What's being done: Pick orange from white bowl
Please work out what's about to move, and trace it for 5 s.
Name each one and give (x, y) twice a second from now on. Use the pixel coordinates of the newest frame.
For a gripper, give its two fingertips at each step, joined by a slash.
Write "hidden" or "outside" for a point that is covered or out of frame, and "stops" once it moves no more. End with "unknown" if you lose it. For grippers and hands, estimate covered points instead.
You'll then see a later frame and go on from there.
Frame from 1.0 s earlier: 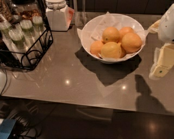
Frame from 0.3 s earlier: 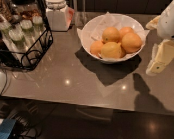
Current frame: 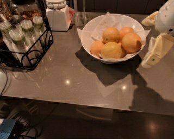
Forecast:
robot gripper: (144, 65)/(142, 23) (139, 57)/(138, 20) (137, 54)/(138, 19) (134, 50)/(137, 21) (131, 48)/(134, 27) (129, 47)/(132, 30) (130, 50)/(134, 27) (130, 50)/(134, 28) (129, 50)/(134, 29) (129, 50)/(133, 30) (127, 49)/(133, 31)

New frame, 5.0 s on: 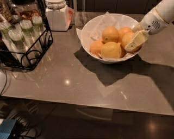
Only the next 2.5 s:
orange: (131, 42) (132, 41) (132, 41) (133, 40) (134, 39) (134, 39)
robot gripper: (127, 49)/(133, 31) (127, 47)/(132, 32) (128, 47)/(132, 32) (129, 46)/(133, 31) (131, 46)/(134, 30) (132, 45)/(135, 29)

